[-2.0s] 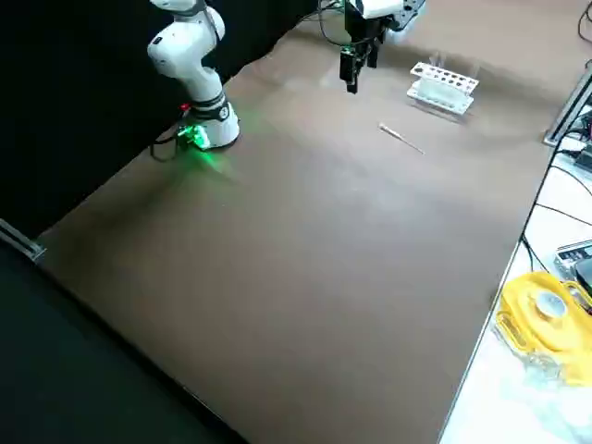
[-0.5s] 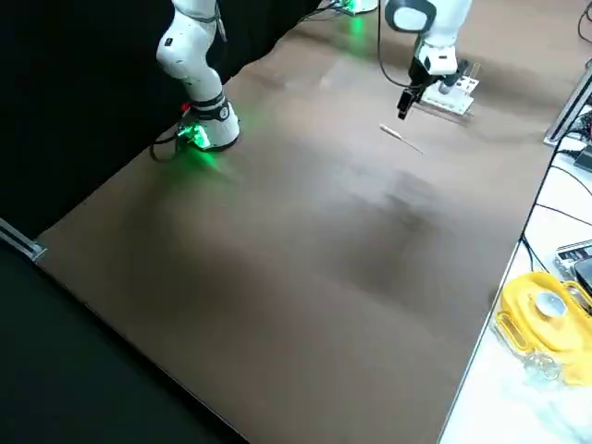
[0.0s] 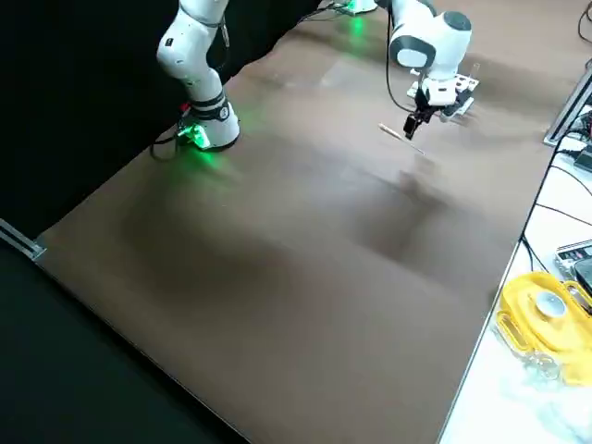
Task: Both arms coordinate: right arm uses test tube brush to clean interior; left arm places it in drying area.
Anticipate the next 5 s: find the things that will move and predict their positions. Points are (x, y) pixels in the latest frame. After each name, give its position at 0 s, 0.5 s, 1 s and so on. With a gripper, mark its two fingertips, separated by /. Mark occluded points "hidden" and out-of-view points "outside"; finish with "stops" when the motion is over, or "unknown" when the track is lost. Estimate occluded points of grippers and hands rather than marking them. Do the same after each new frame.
test tube brush: (401, 139) (401, 139) (402, 139) (403, 139) (404, 135) (404, 129) (404, 123) (412, 109) (423, 92) hidden hidden
left gripper: (408, 138)/(426, 121) (405, 146)/(421, 132) (406, 148)/(417, 137) (409, 146)/(414, 140) (411, 140)/(415, 136) (413, 132)/(417, 128) (415, 123)/(419, 120) (422, 104)/(426, 100) (431, 80)/(435, 77) (439, 65)/(442, 62) (445, 55)/(448, 53)

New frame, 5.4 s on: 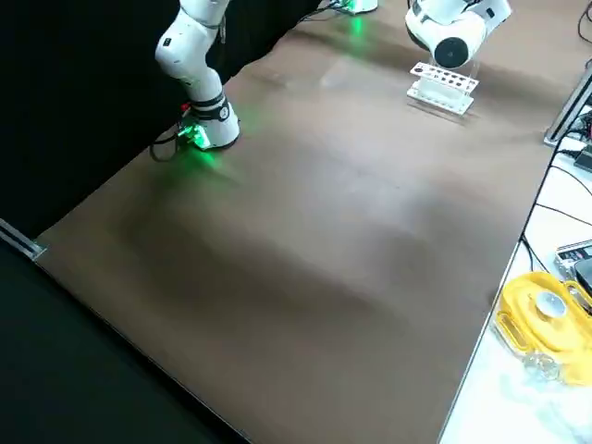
left gripper: (450, 48)/(453, 45) (454, 46)/(456, 44) (457, 45)/(459, 42) (459, 47)/(461, 44) (461, 49)/(463, 46) (460, 51)/(463, 49) (460, 55)/(462, 52) (458, 61)/(461, 58) (457, 68)/(460, 65) (456, 72)/(458, 69) (456, 74)/(458, 71)

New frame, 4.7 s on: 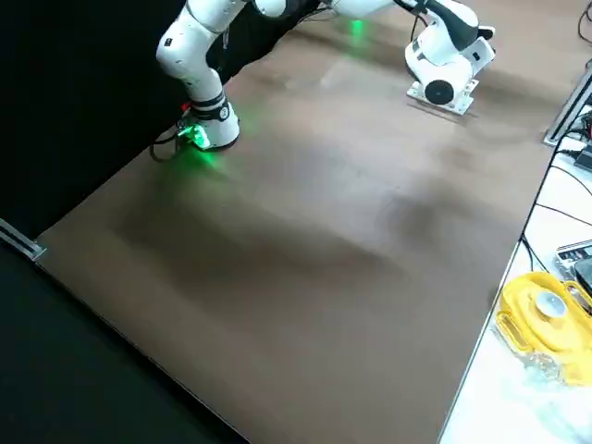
left gripper: (455, 73)/(458, 70) (456, 74)/(459, 71) (457, 74)/(459, 72) (457, 75)/(460, 72) (457, 74)/(460, 72) (457, 74)/(460, 71) (459, 72)/(461, 69) (460, 70)/(463, 67) (462, 66)/(465, 63) (466, 59)/(469, 57) (463, 71)/(465, 68)

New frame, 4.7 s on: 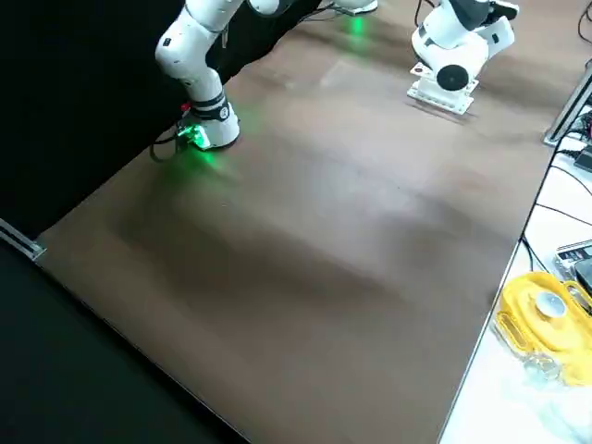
test tube brush: hidden hidden hidden (421, 138) (419, 134) (416, 129) (413, 125) (411, 132) (409, 139) (408, 143) (408, 143)
left gripper: (467, 57)/(470, 55) (460, 77)/(463, 74) (448, 103)/(450, 100) (435, 130)/(437, 125) (432, 133)/(435, 127) (430, 135)/(433, 128) (427, 137)/(431, 129) (423, 142)/(428, 133) (418, 148)/(425, 138) (419, 143)/(429, 130) (434, 116)/(446, 96)
right gripper: outside outside outside (487, 2)/(514, 11) (480, 21)/(506, 29) (473, 41)/(498, 49) (465, 61)/(489, 68) (462, 67)/(486, 74) (460, 73)/(482, 80) (458, 77)/(479, 84) (459, 79)/(475, 85)

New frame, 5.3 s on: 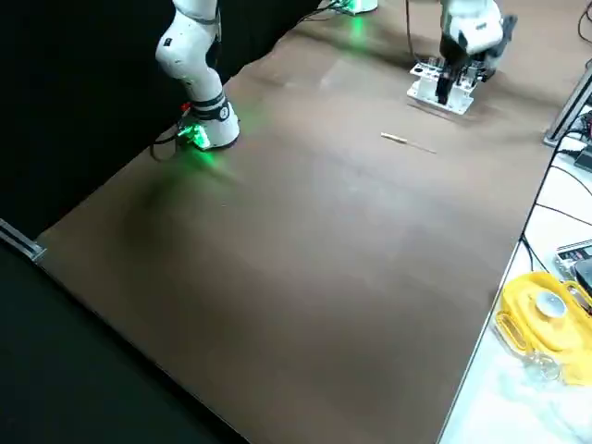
clear glass test tube: (470, 84) (470, 84) (471, 83) (471, 82) (477, 69) (485, 53) (491, 40) (496, 33) stops
left gripper: (441, 102)/(456, 79) (397, 80)/(418, 53) (376, 64)/(397, 37) (366, 52)/(386, 27) (359, 41)/(379, 17) (355, 34)/(375, 10) (355, 35)/(375, 10) (354, 36)/(374, 11) (353, 38)/(374, 14) stops
right gripper: (460, 80)/(474, 85) (461, 81)/(471, 84) (463, 81)/(471, 84) (465, 81)/(472, 83) (471, 71)/(479, 74) (479, 58)/(487, 61) (484, 45)/(490, 50) (488, 38)/(494, 41) (491, 36)/(498, 36) stops

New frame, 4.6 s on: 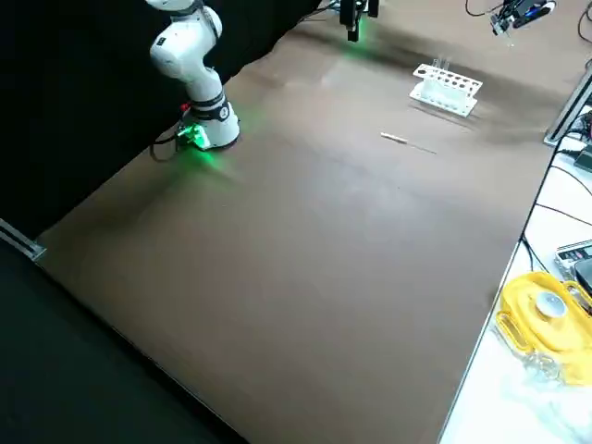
clear glass test tube: (503, 32) (499, 34) (495, 35) (491, 37) (493, 39) (490, 43) (487, 47) (484, 51) (481, 54) (478, 58) (475, 60)
right gripper: (495, 33)/(502, 31) (491, 37)/(499, 35) (488, 40)/(496, 40) (485, 43)/(494, 45) (485, 48)/(494, 49) (482, 51)/(491, 53) (479, 54)/(488, 56) (475, 57)/(484, 59) (473, 60)/(482, 63) (470, 64)/(479, 66) (468, 67)/(477, 69)

